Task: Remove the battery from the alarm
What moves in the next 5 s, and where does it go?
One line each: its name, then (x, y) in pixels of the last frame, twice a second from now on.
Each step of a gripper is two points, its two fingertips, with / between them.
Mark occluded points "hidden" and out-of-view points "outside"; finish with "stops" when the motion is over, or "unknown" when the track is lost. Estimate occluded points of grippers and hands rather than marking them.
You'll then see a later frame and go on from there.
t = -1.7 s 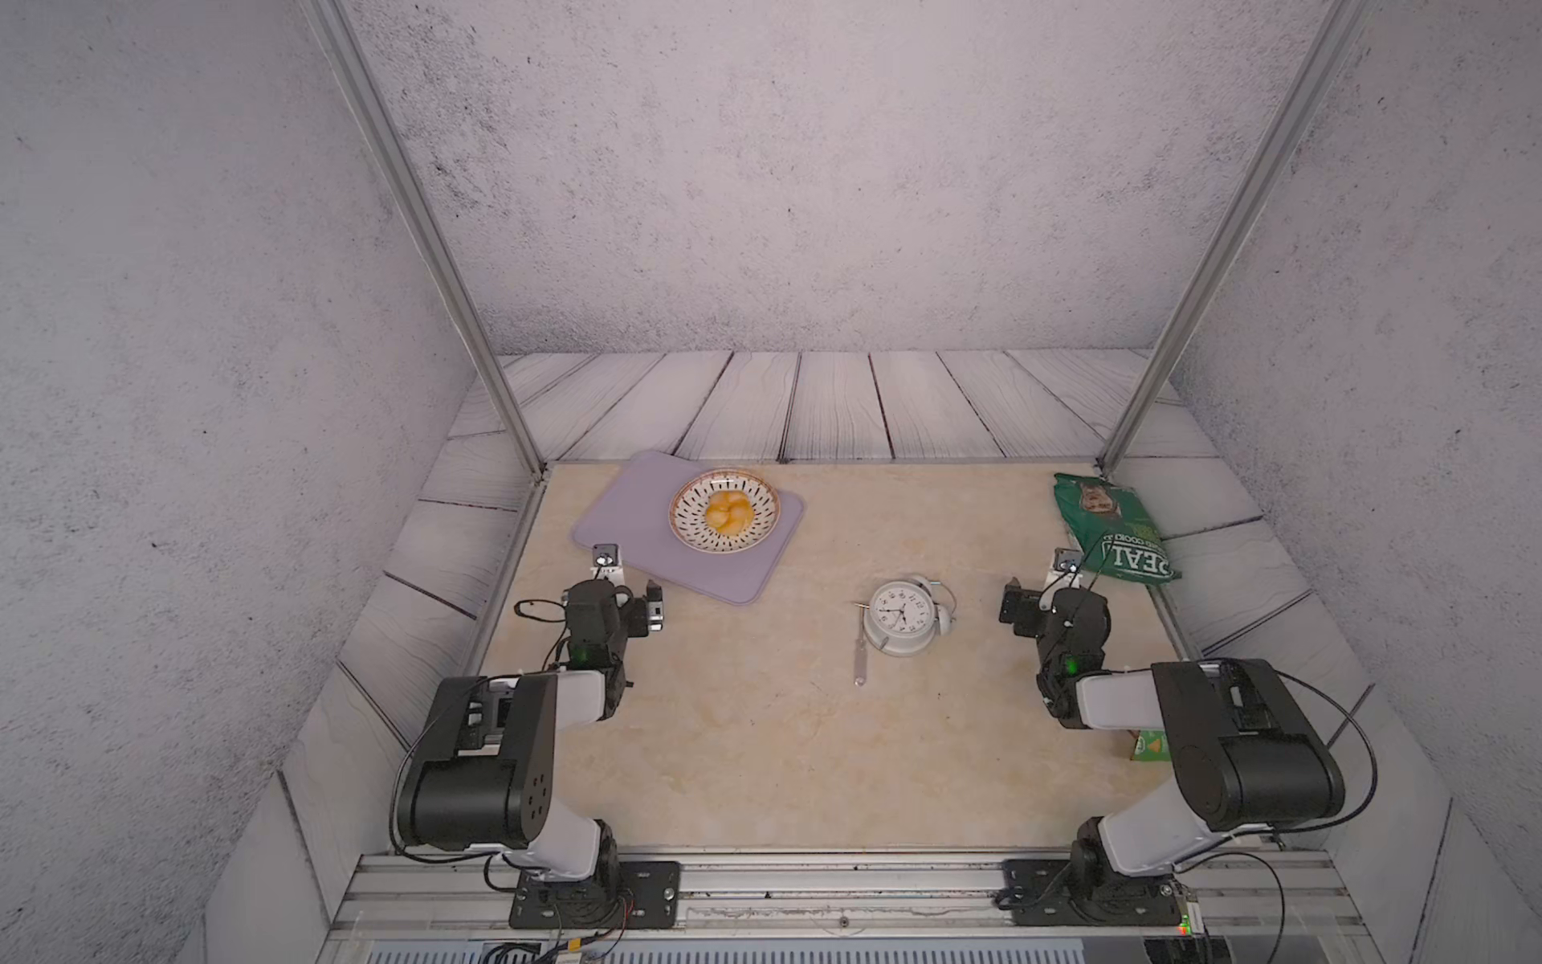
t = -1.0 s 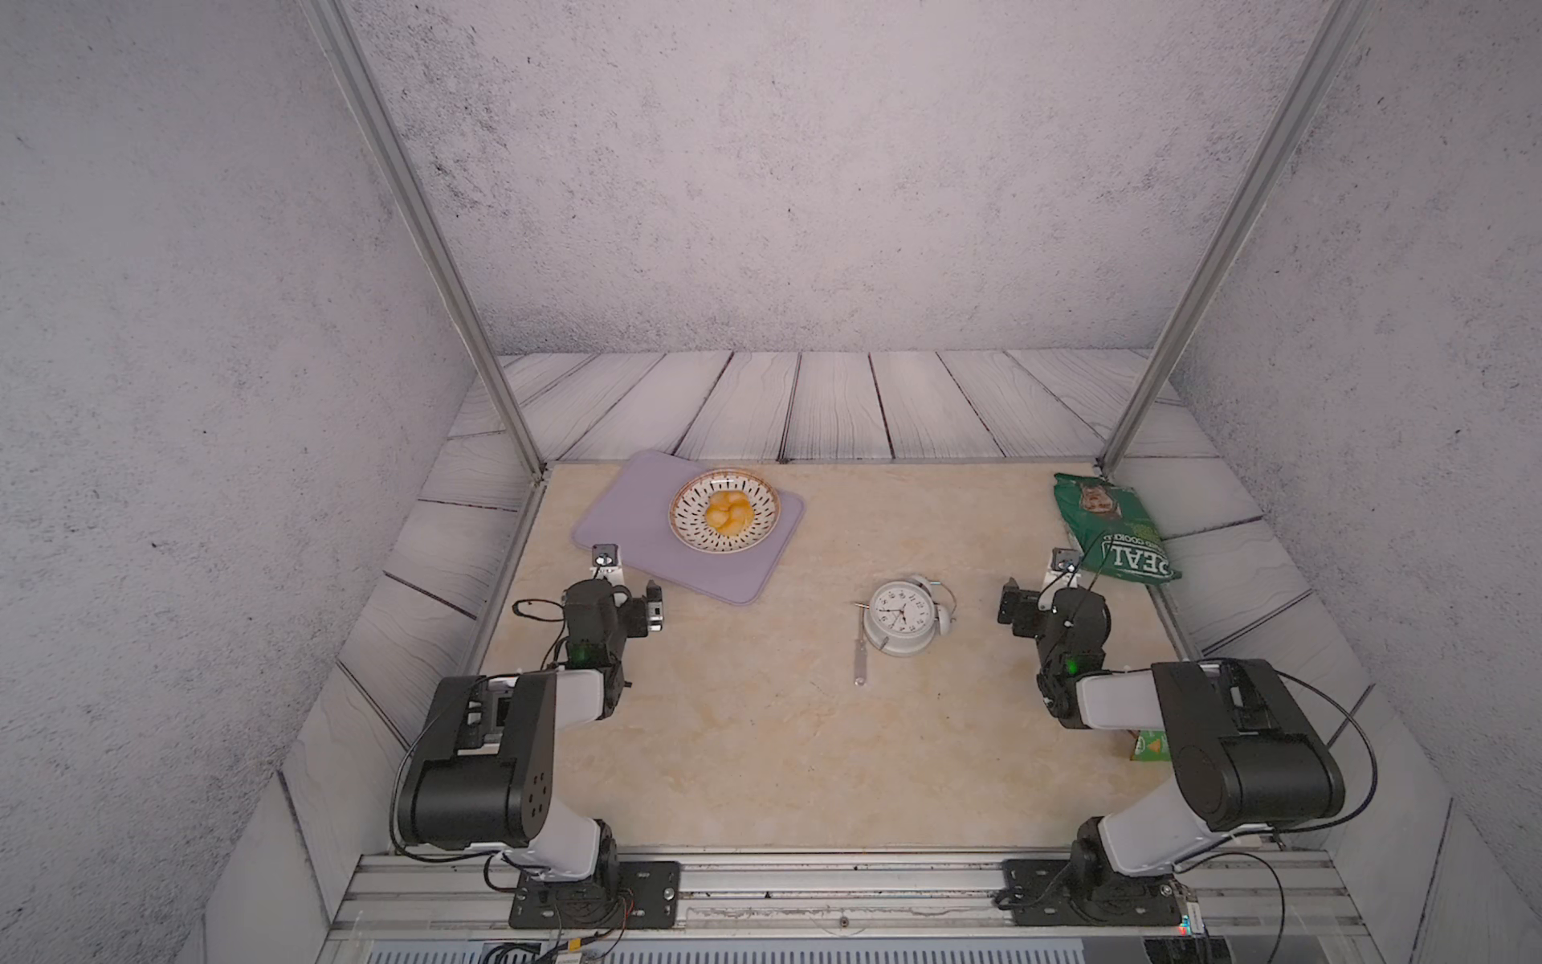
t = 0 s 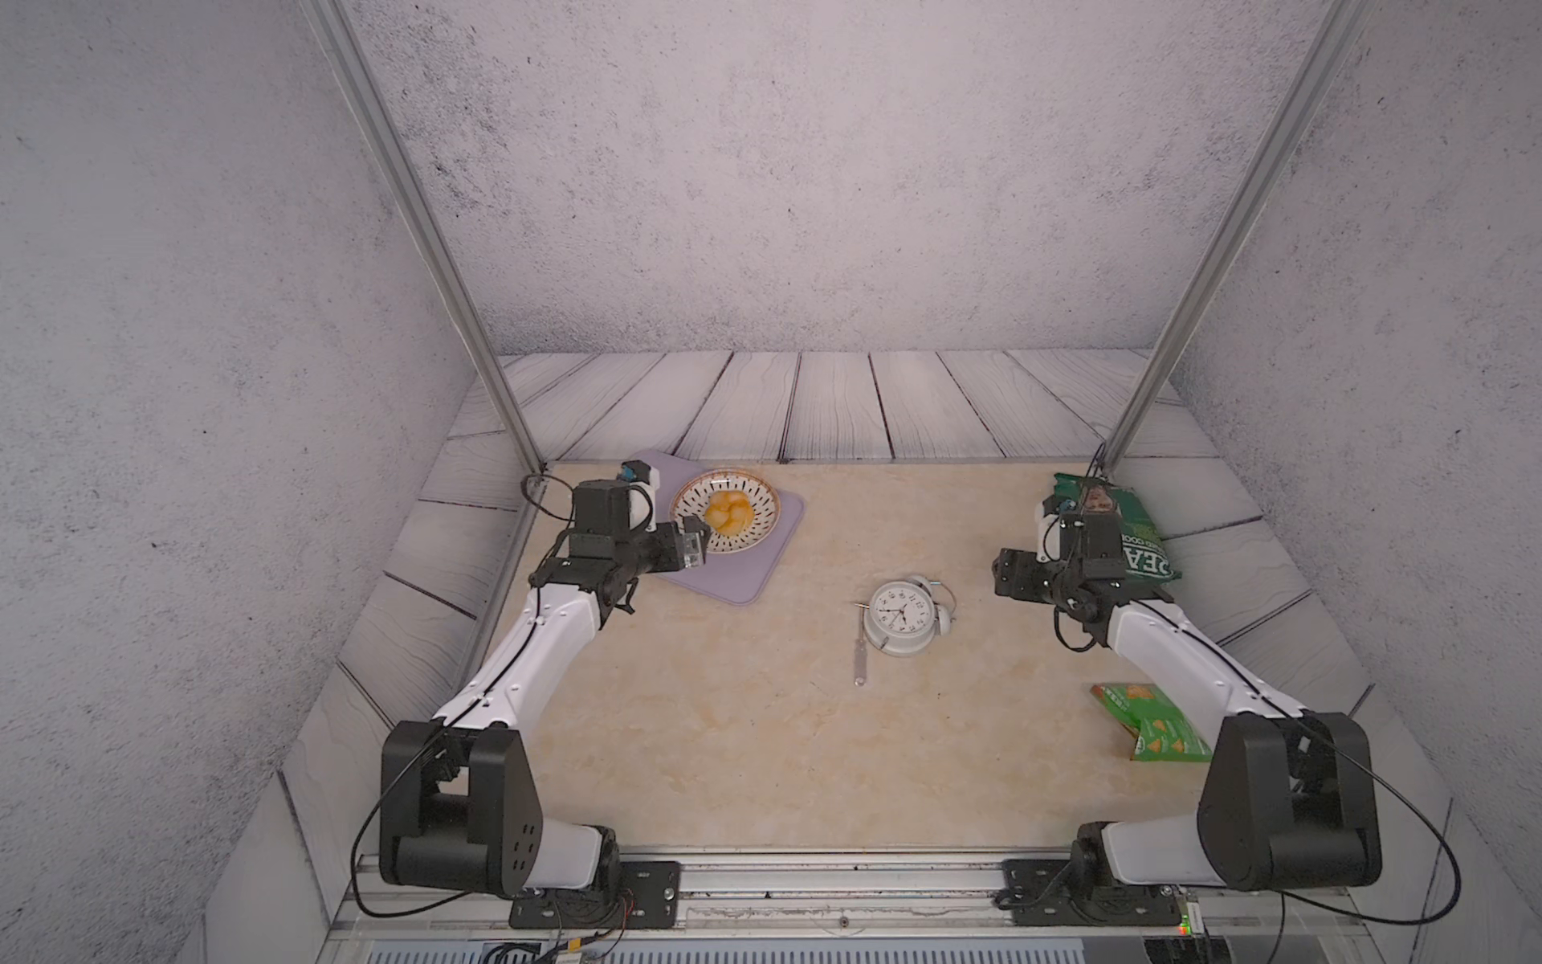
white twin-bell alarm clock: (903, 615) (903, 615) (903, 613) (956, 626) (1029, 626) (990, 618) (942, 623) (939, 622) (940, 622) (927, 618) (888, 625)
robot's left gripper: (653, 537)/(708, 531) (745, 608)/(792, 602) (757, 626)/(805, 623) (748, 616)/(800, 621) (719, 616)/(775, 615) (679, 618)/(739, 611) (673, 624)/(733, 616) (683, 630)/(742, 623) (747, 625)/(796, 623) (757, 627)/(800, 624) (777, 638)/(807, 633)
robot's right gripper: (994, 566)/(1042, 573) (953, 594)/(971, 601) (940, 598)/(941, 599) (982, 596)/(985, 597) (1070, 580)/(1073, 578) (971, 584)/(972, 581) (905, 614)/(915, 605) (882, 613)/(907, 599) (982, 617)/(1011, 627) (944, 601)/(962, 610) (899, 605)/(915, 612)

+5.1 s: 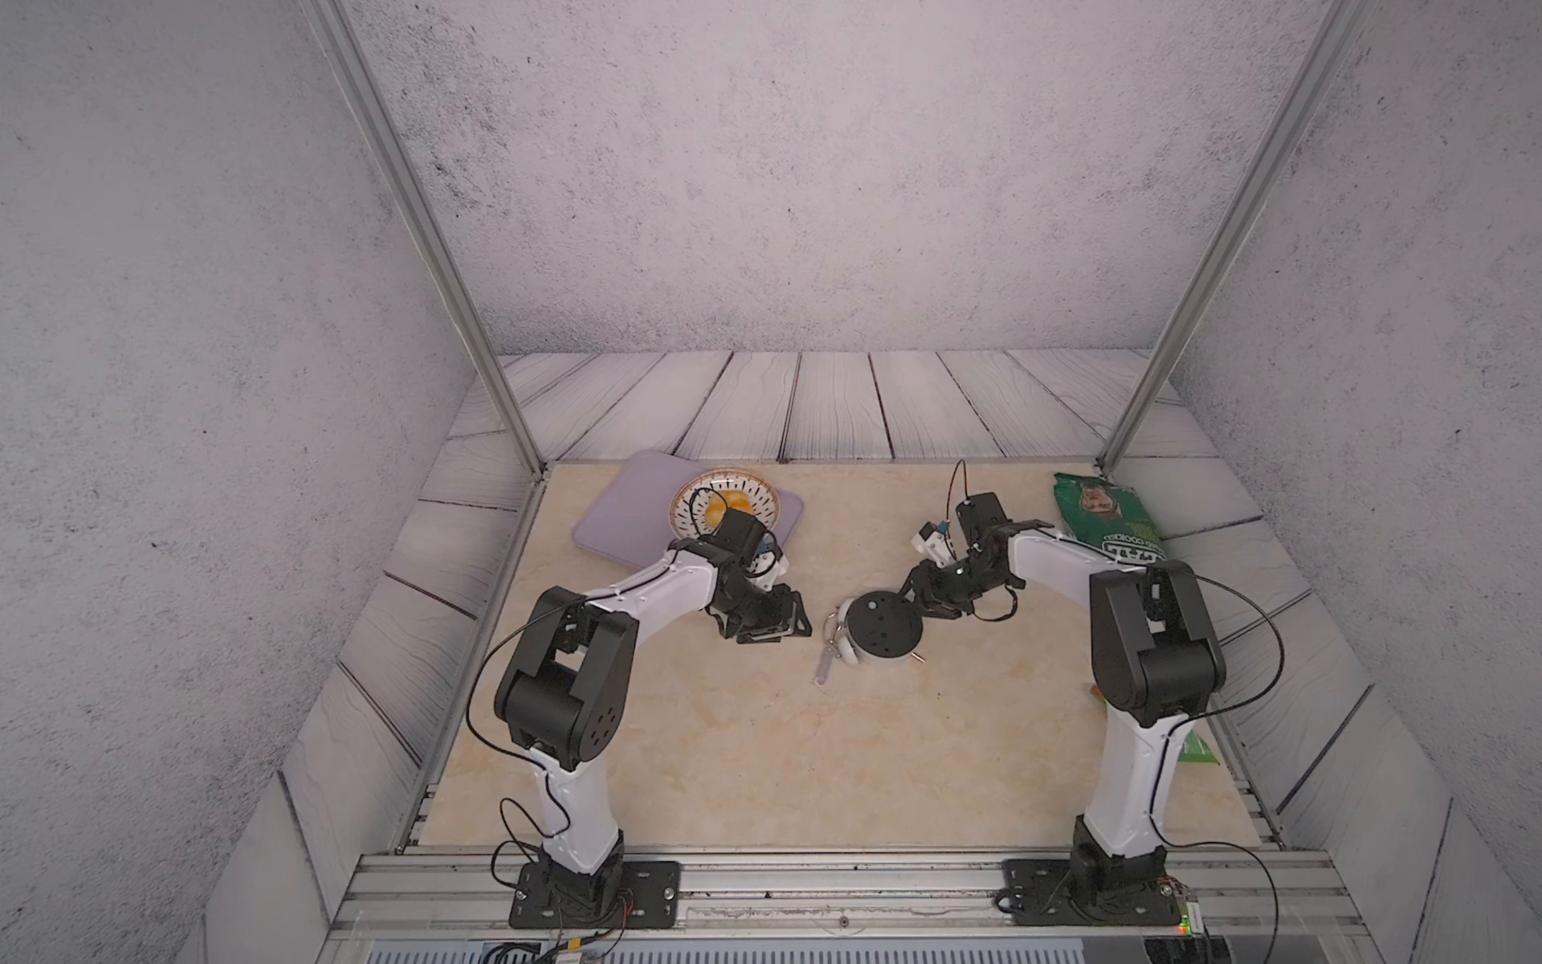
robot's left gripper: (781, 639)/(811, 633) (810, 623)/(847, 617) (824, 631)/(859, 628) (831, 630)/(862, 625) (834, 633)/(864, 628) (836, 634)/(864, 629) stops
robot's right gripper: (893, 606)/(909, 612) (917, 604)/(940, 608) (918, 622)/(937, 622) (915, 623)/(927, 623) (914, 624)/(926, 621) (917, 623)/(929, 620) (917, 616)/(932, 613) (912, 616)/(926, 613) stops

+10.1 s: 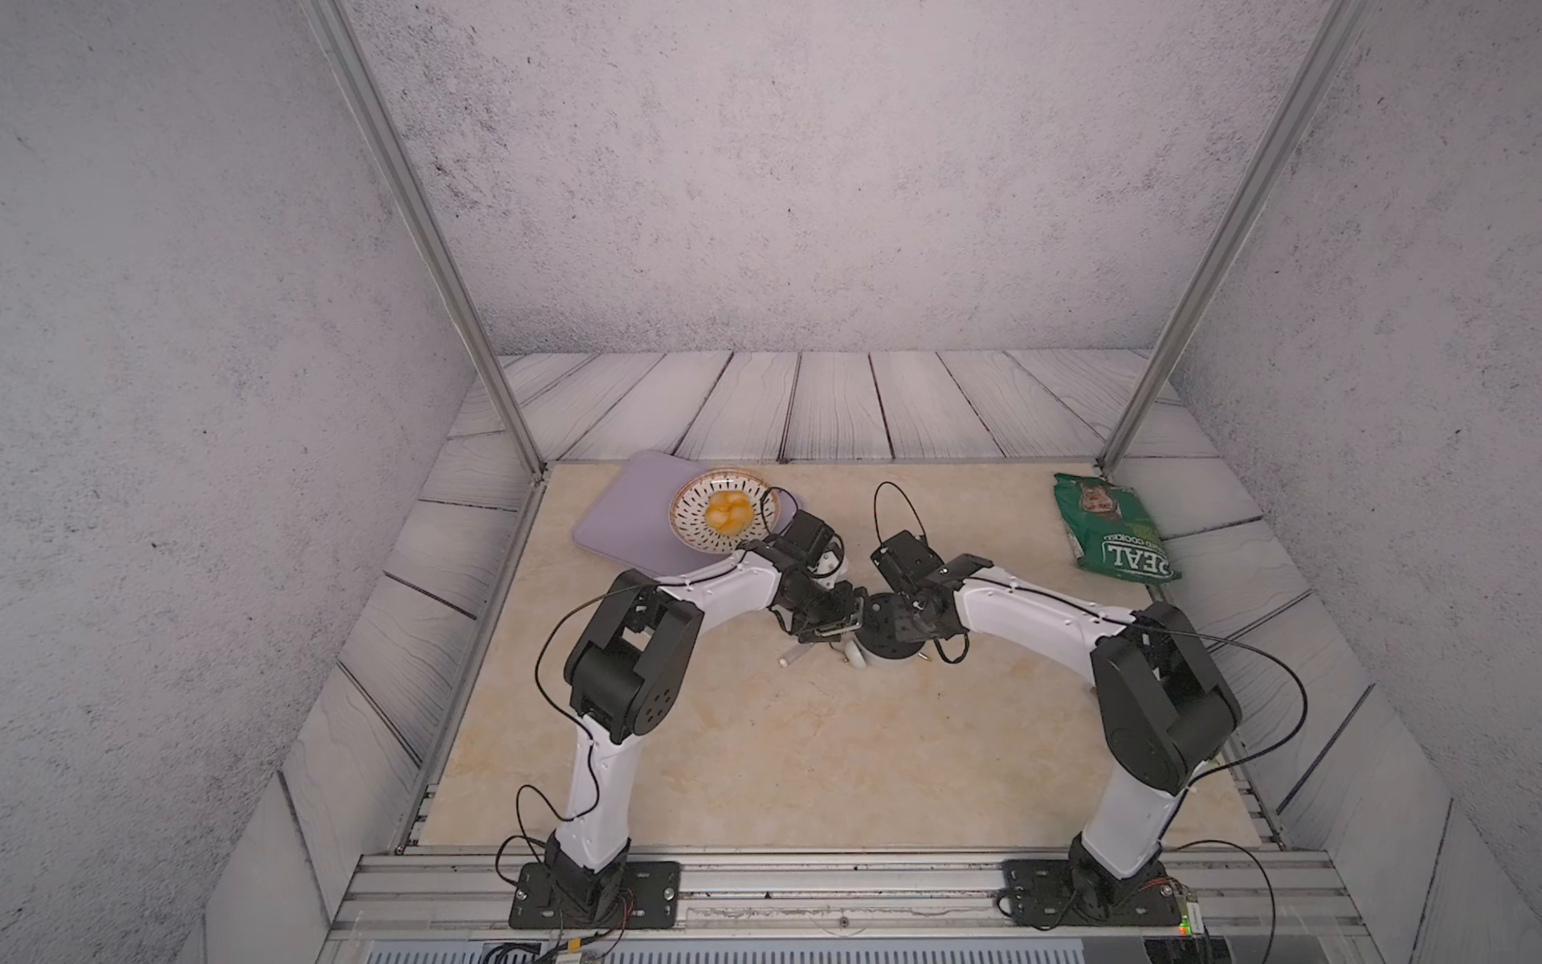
clear-handled screwdriver: (810, 643) (810, 643) (814, 643) (814, 643) (814, 643) (814, 643) (814, 643) (812, 642) (814, 627) (824, 597) (834, 566)
robot's left gripper: (841, 638)/(879, 629) (837, 639)/(875, 631) (832, 639)/(871, 632) (829, 639)/(869, 632) (825, 632)/(867, 626) (778, 621)/(812, 622) (763, 666)/(792, 671) (788, 662)/(811, 668) (794, 648)/(804, 651) (781, 616)/(791, 614) (839, 595)/(846, 590)
robot's right gripper: (920, 632)/(930, 631) (913, 631)/(923, 631) (898, 628)/(908, 629) (895, 629)/(904, 632) (901, 642)/(912, 644) (923, 620)/(955, 622) (933, 642)/(975, 644) (929, 641)/(970, 645) (929, 648)/(970, 651) (922, 635)/(959, 638) (867, 634)/(890, 631)

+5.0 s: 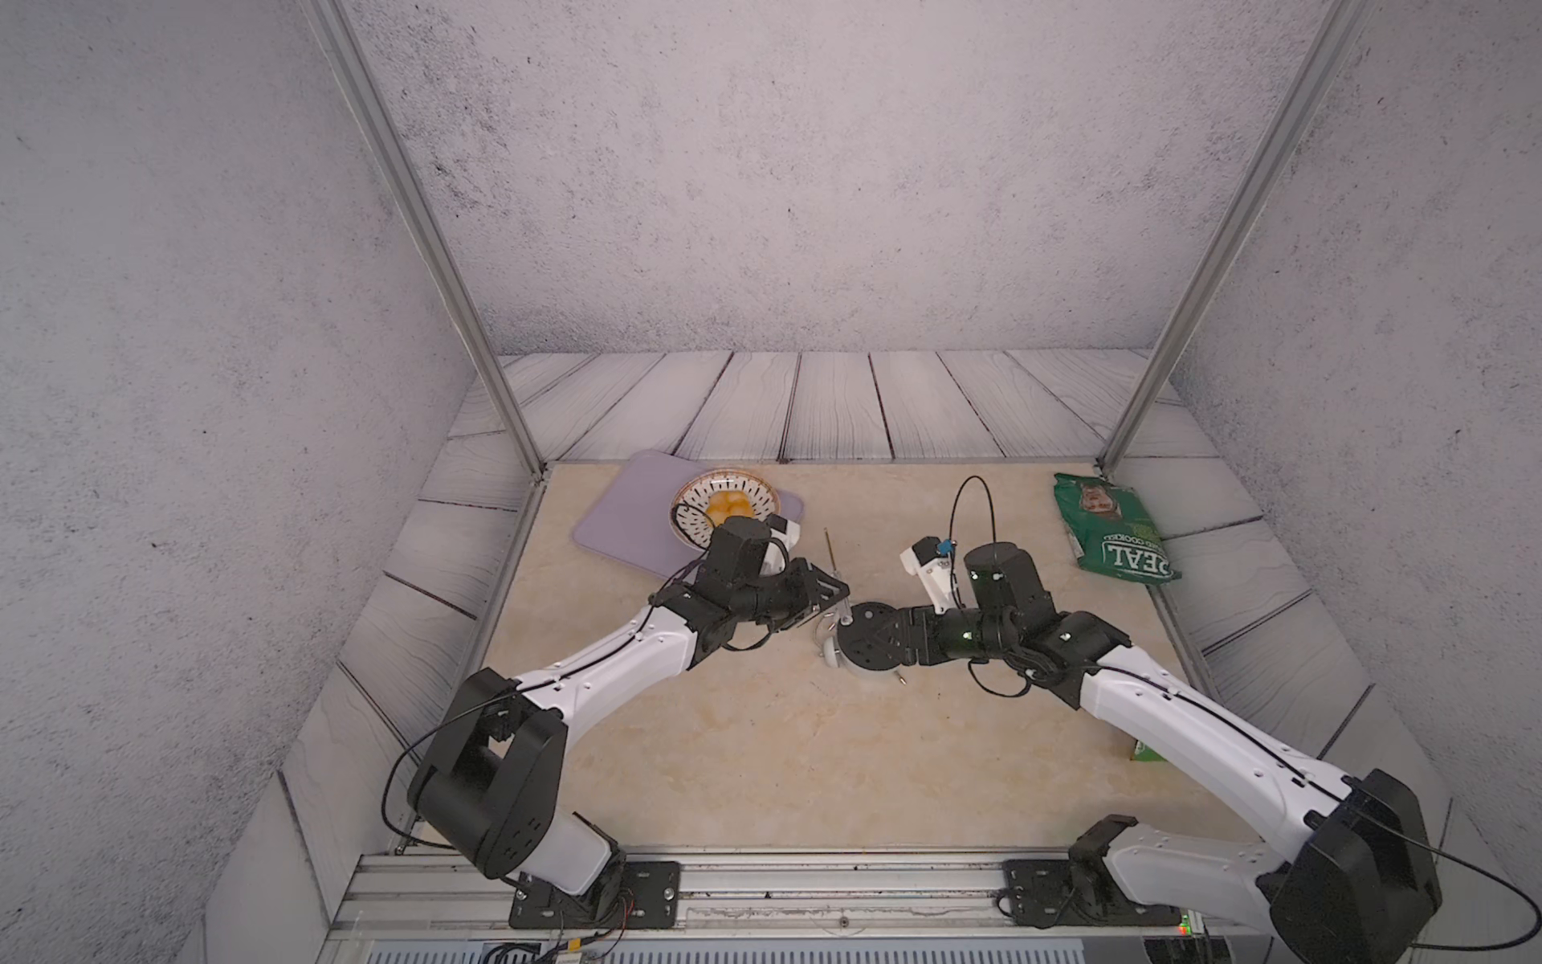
clear-handled screwdriver: (834, 566) (853, 564) (879, 557) (879, 559) (872, 557) (863, 542) (867, 545) (864, 547) (863, 547) (884, 565) (976, 616)
robot's left gripper: (839, 595)/(846, 590) (861, 596)/(868, 591) (821, 567)/(849, 549) (843, 523)/(860, 513) (864, 509)/(864, 509) (838, 506)/(839, 505) (834, 510)/(835, 508) (834, 518)/(835, 516) (831, 519)/(832, 517) (817, 557)/(835, 531) (833, 572)/(873, 585)
robot's right gripper: (867, 634)/(890, 631) (848, 615)/(864, 612) (881, 606)/(887, 605) (879, 604)/(882, 603) (872, 603)/(874, 601) (882, 566)/(890, 574) (885, 547)/(890, 561) (877, 545)/(879, 554) (876, 542)/(877, 547) (906, 557)/(908, 563) (1008, 604)/(1015, 610)

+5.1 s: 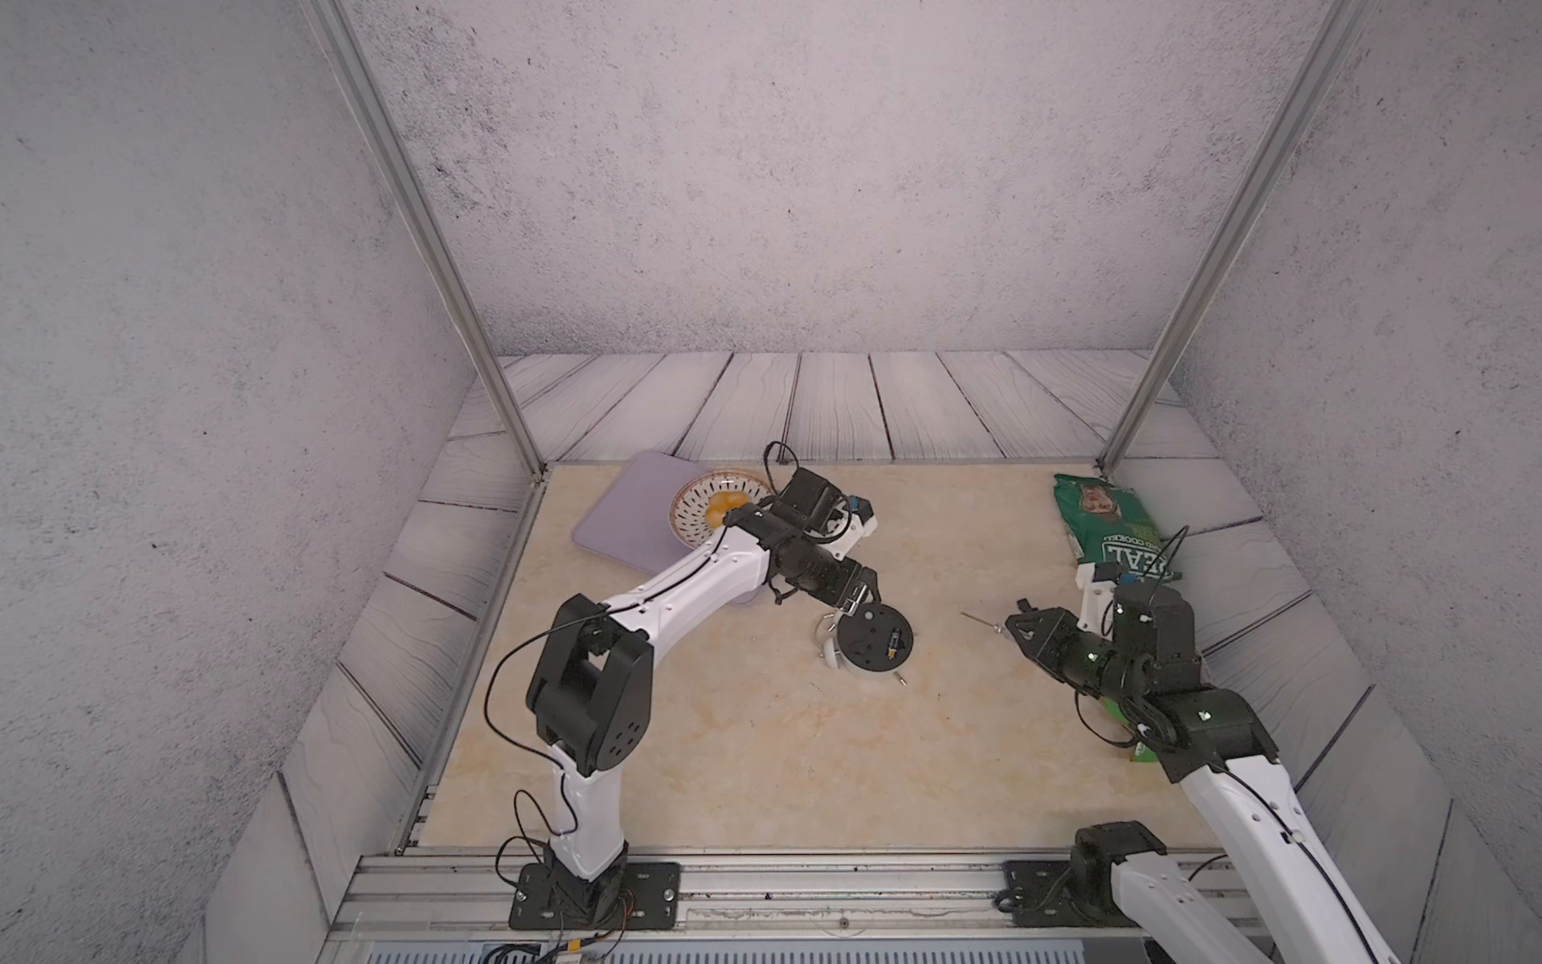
white twin-bell alarm clock: (870, 639) (870, 639) (865, 646) (838, 677) stops
clear-handled screwdriver: (995, 627) (995, 639) (978, 636) (936, 646) (900, 647) (883, 641) (877, 642) (875, 642) (862, 627) (854, 633) (865, 622)
robot's left gripper: (840, 584)/(877, 602) (858, 587)/(879, 600) (839, 618)/(850, 622) (792, 675)/(820, 673) (784, 650)/(817, 644) (793, 641)/(818, 639) (801, 653)/(818, 651) (805, 658)/(813, 657) (790, 667)/(798, 667) (797, 661)/(807, 661) (777, 624)/(806, 630)
robot's right gripper: (1009, 620)/(1017, 626) (1010, 631)/(1019, 638) (994, 629)/(1002, 635) (943, 638)/(953, 641) (901, 632)/(912, 631) (883, 629)/(894, 628) (878, 630)/(890, 630) (883, 634)/(893, 635) (877, 604)/(881, 607) (866, 625)/(867, 629) (907, 604)/(909, 607)

